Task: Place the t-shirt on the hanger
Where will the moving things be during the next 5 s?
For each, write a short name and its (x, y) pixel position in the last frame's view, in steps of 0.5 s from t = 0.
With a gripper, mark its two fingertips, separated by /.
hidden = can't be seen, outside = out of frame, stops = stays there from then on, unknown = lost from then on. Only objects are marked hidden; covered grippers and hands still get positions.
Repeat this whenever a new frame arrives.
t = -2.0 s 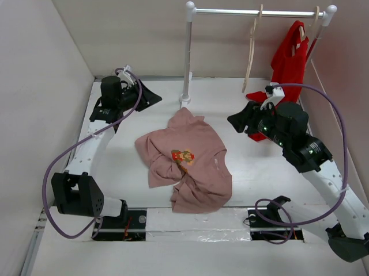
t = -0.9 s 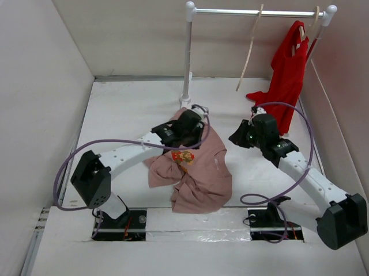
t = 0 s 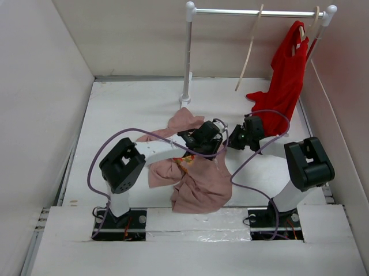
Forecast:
robot's left gripper: (211, 154)/(214, 156) (215, 151)/(217, 153) (214, 152)/(216, 153) (215, 152)/(215, 153) (215, 152)/(215, 152) (215, 138)/(215, 138) (216, 140)/(216, 140) (205, 145)/(213, 149) (210, 143)/(214, 146) (211, 143)/(211, 143) (214, 135)/(214, 135)
robot's right gripper: (223, 142)/(225, 143) (225, 140)/(225, 140) (225, 138)/(226, 139) (226, 141)/(227, 142) (228, 141)/(228, 141) (221, 142)/(229, 146) (210, 148)/(219, 150) (215, 140)/(215, 140) (214, 140)/(215, 140) (217, 138)/(217, 139) (215, 128)/(223, 130)

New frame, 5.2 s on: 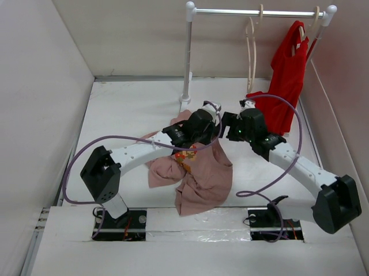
pink t-shirt: (190, 162) (190, 162) (190, 162) (190, 162) (190, 161) (191, 159) (189, 154) (186, 148) (186, 148) (186, 148) (178, 139)
beige wooden hanger: (253, 51) (253, 51) (253, 51) (254, 49) (259, 49) (255, 70) (247, 109) (239, 147) (233, 145) (225, 141) (193, 114)
robot's left gripper: (212, 136)/(212, 136) (215, 136)/(215, 136) (217, 139)/(217, 139) (216, 140)/(216, 140) (215, 139)/(215, 139) (210, 129)/(210, 129) (205, 113)/(205, 113) (198, 106)/(198, 106) (198, 110)/(198, 110) (201, 112)/(201, 112) (203, 107)/(203, 107)
robot's right gripper: (213, 130)/(227, 132) (250, 90)/(250, 90) (247, 56)/(261, 60) (258, 60)/(258, 60) (265, 56)/(265, 57) (262, 85)/(262, 85) (257, 142)/(257, 142) (254, 158)/(255, 158) (248, 154)/(249, 154) (242, 149)/(242, 149) (207, 127)/(207, 127)

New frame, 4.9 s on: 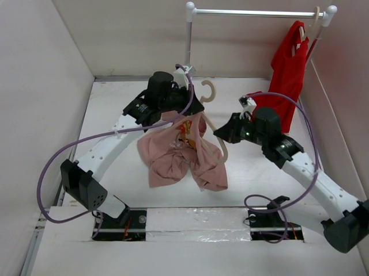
pink t-shirt: (182, 145) (166, 118) (169, 75) (172, 81) (174, 86) (175, 87) (175, 89) (174, 93) (174, 97) (171, 102) (171, 103)
beige wooden hanger: (199, 122) (167, 83) (176, 61) (178, 62) (180, 62) (180, 62) (177, 66) (176, 69) (175, 72) (172, 75) (171, 75)
robot's left gripper: (204, 108)/(204, 108) (194, 102)/(194, 102) (172, 66)/(186, 72) (167, 39)/(183, 34) (177, 43)/(191, 38) (186, 39)/(188, 37) (184, 43)/(186, 42) (184, 46)/(186, 45) (182, 52)/(184, 50) (177, 55)/(178, 54) (177, 55)/(179, 54)
robot's right gripper: (214, 131)/(214, 131) (182, 106)/(182, 106) (188, 89)/(189, 88) (193, 90)/(194, 90) (192, 94)/(192, 94) (190, 93)/(191, 93) (208, 90)/(208, 89) (191, 112)/(199, 107) (199, 109)/(205, 101) (193, 112)/(191, 105) (191, 123)/(189, 122)

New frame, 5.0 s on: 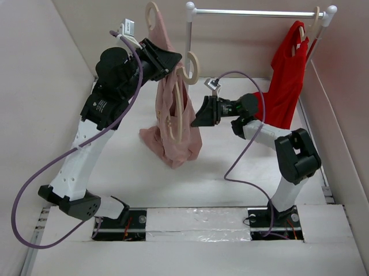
pink t-shirt: (171, 103) (174, 96) (178, 95) (179, 89) (181, 91) (183, 94) (185, 97) (184, 116) (183, 136) stops
beige wooden hanger: (171, 75) (178, 66) (185, 59) (185, 57) (186, 57) (189, 55) (190, 54) (187, 86) (185, 120) (187, 120) (189, 117)
robot's left gripper: (177, 55)/(179, 54) (184, 40)/(186, 39) (190, 33)/(192, 32) (188, 29)/(189, 28) (189, 31)/(190, 29) (191, 19)/(192, 18) (190, 17)/(192, 15) (191, 64)/(192, 63) (186, 96)/(188, 95) (190, 98)/(191, 98) (192, 95)/(193, 94)
robot's right gripper: (191, 123)/(189, 122) (188, 126)/(188, 126) (199, 133)/(200, 133) (196, 126)/(196, 126) (195, 117)/(195, 117) (197, 140)/(197, 140) (201, 154)/(201, 154) (202, 147)/(202, 147) (197, 163)/(200, 160) (194, 147)/(196, 146) (187, 140)/(191, 139)

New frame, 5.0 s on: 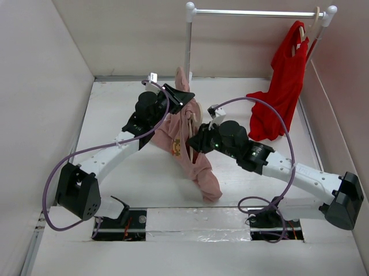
pink t-shirt: (184, 137) (185, 137) (186, 136) (187, 137) (187, 135) (191, 131) (196, 123) (198, 119) (202, 121) (205, 123) (206, 135)
beige wooden hanger: (189, 117) (192, 117) (196, 117) (198, 118) (197, 116) (203, 107) (205, 91) (206, 86) (216, 89) (219, 85) (216, 94)
robot's left gripper: (192, 95)/(193, 94) (191, 95)/(193, 93) (190, 90)/(195, 87) (194, 88)/(194, 88) (184, 71)/(184, 71) (175, 61)/(175, 61) (173, 24)/(173, 24) (171, 21)/(171, 21) (169, 22)/(169, 22) (171, 36)/(179, 34) (194, 70)/(199, 70)
robot's right gripper: (187, 140)/(191, 139) (193, 137)/(194, 137) (198, 137)/(199, 137) (199, 137)/(200, 137) (202, 139)/(203, 139) (209, 140)/(210, 140) (222, 118)/(223, 117) (226, 111)/(227, 111) (227, 119)/(228, 118) (231, 109)/(232, 109) (226, 113)/(227, 112)

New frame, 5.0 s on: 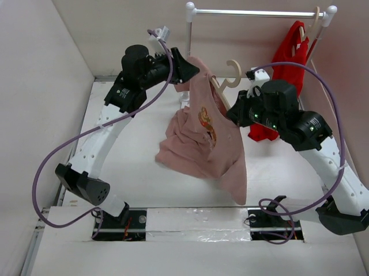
beige wooden hanger: (216, 94) (214, 95) (213, 95) (212, 94) (212, 91) (211, 88) (211, 87) (213, 91) (213, 92) (213, 92) (212, 95)
robot's left gripper: (193, 68)/(198, 68) (202, 76)/(205, 77) (205, 77)/(205, 77) (205, 80)/(205, 80) (198, 76)/(202, 77) (174, 67)/(186, 65) (181, 62)/(193, 58) (178, 64)/(187, 59) (176, 58)/(187, 52) (182, 54)/(182, 54) (161, 45)/(161, 45)
robot's right gripper: (226, 112)/(227, 112) (222, 114)/(224, 114) (222, 114)/(223, 114) (219, 112)/(220, 112) (217, 108)/(218, 108) (218, 109)/(219, 108) (218, 107)/(219, 107) (222, 110)/(223, 110) stops

